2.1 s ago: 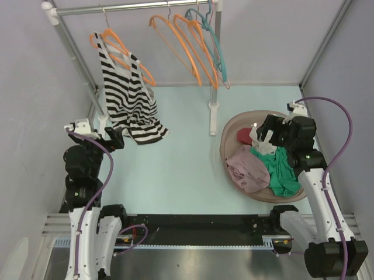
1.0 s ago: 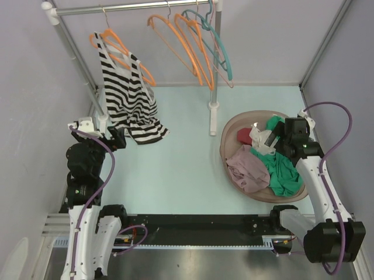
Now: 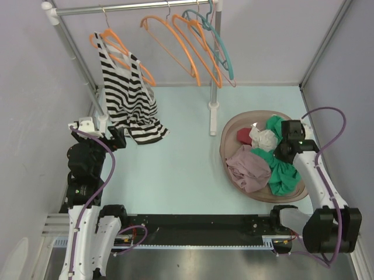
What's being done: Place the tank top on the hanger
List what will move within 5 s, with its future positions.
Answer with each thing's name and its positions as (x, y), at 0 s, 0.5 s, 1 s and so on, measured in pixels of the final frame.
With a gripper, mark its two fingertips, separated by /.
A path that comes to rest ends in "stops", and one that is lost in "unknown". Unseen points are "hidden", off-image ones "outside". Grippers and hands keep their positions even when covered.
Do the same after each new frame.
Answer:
green tank top: (279, 160) (283, 136) (288, 112) (239, 124) (185, 166) (165, 190) (165, 190) (166, 189) (173, 185) (177, 183) (178, 183)
robot's left gripper: (99, 129)/(122, 127) (100, 129)/(122, 127) (99, 129)/(122, 127) (99, 129)/(122, 127) (100, 130)/(122, 127) (104, 130)/(126, 128) (110, 133)/(131, 131) (109, 133)/(131, 131) (128, 136)/(148, 136) (149, 163)/(167, 164) (160, 175)/(163, 175)
robot's right gripper: (280, 157)/(281, 157) (295, 134)/(295, 134) (306, 92)/(306, 92) (252, 104)/(253, 104) (185, 152)/(186, 151) (192, 166)/(206, 156) (183, 184)/(195, 175) (188, 183)/(188, 183) (207, 145)/(207, 145) (215, 142)/(215, 142) (215, 143)/(215, 143)

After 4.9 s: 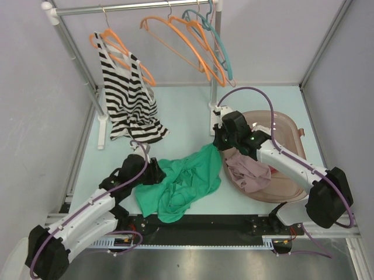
green tank top: (178, 183) (178, 179) (176, 173) stops
orange hanger: (176, 45) (176, 45) (176, 45) (177, 46) (175, 47) (174, 45) (174, 48) (173, 45) (172, 50) (175, 61) (191, 81)
robot's left gripper: (157, 175)/(165, 174) (154, 137)/(154, 137) (132, 138)/(151, 137) (123, 128)/(144, 129) (124, 130)/(145, 131) (124, 131)/(145, 132) (125, 131)/(145, 132) (125, 131)/(145, 132) (125, 131)/(145, 132) (124, 131)/(145, 133) (135, 136)/(155, 138)
robot's right gripper: (215, 143)/(215, 143) (215, 139)/(215, 139) (208, 155)/(218, 150) (207, 126)/(223, 116) (183, 75)/(199, 64) (177, 60)/(192, 49) (180, 50)/(194, 41) (185, 51)/(186, 49) (179, 49)/(181, 47) (184, 65)/(186, 64) (199, 85)/(201, 84)

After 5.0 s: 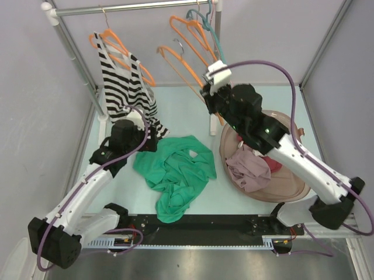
orange hanger: (192, 82) (215, 128) (216, 136) (214, 143) (212, 149) (210, 152) (211, 153) (210, 154) (202, 155) (199, 154) (200, 151)
robot's left gripper: (137, 137)/(157, 139) (140, 168)/(159, 165) (144, 175)/(156, 170) (145, 147)/(145, 147) (133, 146)/(147, 141) (139, 154)/(150, 150) (142, 149)/(148, 147) (141, 130)/(141, 130) (141, 125)/(141, 125) (142, 126)/(142, 126) (139, 128)/(139, 128)
robot's right gripper: (202, 90)/(204, 88) (229, 134)/(231, 133) (227, 141)/(229, 140) (226, 147)/(228, 145) (224, 153)/(226, 152) (220, 155)/(222, 154) (221, 156)/(223, 155) (225, 157)/(227, 155) (219, 158)/(220, 157) (215, 158)/(217, 157) (216, 155)/(218, 154)

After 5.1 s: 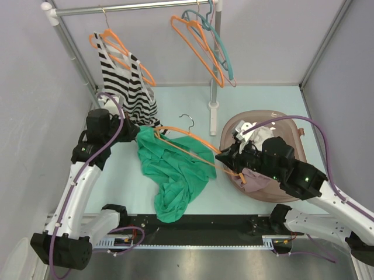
green tank top: (175, 169) (175, 169) (173, 169) (172, 169) (173, 170) (174, 175) (175, 179) (176, 181) (176, 182) (176, 182) (174, 179)
orange hanger: (200, 150) (196, 155) (188, 155) (183, 152) (183, 148) (183, 150) (180, 157) (178, 162) (176, 161) (171, 158) (157, 149)
robot's left gripper: (139, 128)/(139, 128) (143, 125)/(143, 125) (148, 123)/(148, 123) (151, 116)/(151, 116) (145, 115)/(152, 116) (132, 117)/(150, 126) (147, 125)/(159, 144) (160, 138)/(164, 156) (165, 154)/(165, 157) (163, 151)/(164, 154) (151, 141)/(153, 143)
robot's right gripper: (216, 155)/(218, 153) (212, 159)/(213, 157) (209, 162)/(210, 160) (204, 157)/(205, 155) (205, 154)/(206, 152) (207, 151)/(208, 150) (210, 155)/(210, 154) (209, 158)/(208, 156) (206, 155)/(206, 153) (210, 146)/(213, 130) (212, 138)/(224, 126)

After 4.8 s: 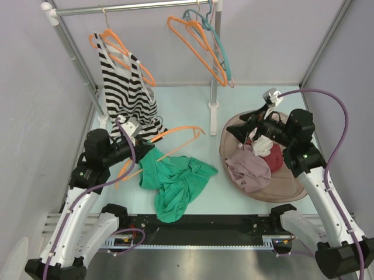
green tank top: (174, 180) (173, 178) (173, 178) (172, 170) (166, 141) (170, 158) (174, 165) (174, 166) (173, 164) (172, 164) (171, 162)
orange hanger: (160, 150) (151, 145) (149, 144) (148, 136) (143, 98) (150, 119) (161, 144) (164, 150) (164, 145) (165, 143) (164, 142)
robot's left gripper: (153, 143)/(154, 144) (142, 138)/(144, 139) (141, 137)/(144, 139) (141, 135)/(143, 136) (128, 80)/(131, 81) (138, 124)/(140, 126) (150, 145)/(152, 148) (151, 146)/(152, 148) (151, 142)/(153, 144) (151, 141)/(153, 143) (150, 138)/(151, 140)
robot's right gripper: (227, 127)/(239, 117) (191, 163)/(203, 153) (188, 167)/(197, 160) (191, 151)/(191, 151) (196, 75)/(196, 75) (218, 126)/(218, 126) (228, 124)/(228, 124) (224, 118)/(224, 118) (211, 123)/(211, 123) (200, 116)/(200, 116) (195, 120)/(195, 120)

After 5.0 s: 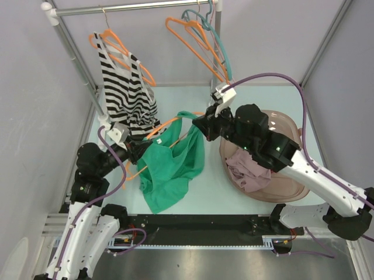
green tank top: (171, 162) (172, 161) (170, 160) (172, 167) (172, 175) (174, 177) (175, 177) (185, 162) (188, 148) (180, 128) (173, 112)
orange hanger: (164, 142) (161, 141) (164, 134) (172, 148) (174, 162) (175, 167) (180, 166) (204, 138) (209, 106) (189, 68) (174, 49)
robot's left gripper: (150, 138)/(152, 140) (148, 137)/(150, 138) (149, 130)/(151, 132) (158, 139)/(159, 142) (158, 155)/(159, 158) (158, 159)/(159, 162) (150, 134)/(159, 157) (127, 102)/(148, 113) (125, 109)/(146, 116) (121, 109)/(143, 115) (121, 110)/(142, 115)
robot's right gripper: (194, 120)/(194, 120) (202, 139)/(202, 139) (191, 171)/(205, 154) (203, 162)/(211, 134) (193, 162)/(194, 140) (193, 161)/(193, 158) (196, 163)/(196, 160) (220, 137)/(222, 135) (225, 109)/(227, 107) (201, 72)/(203, 70) (185, 54)/(187, 53)

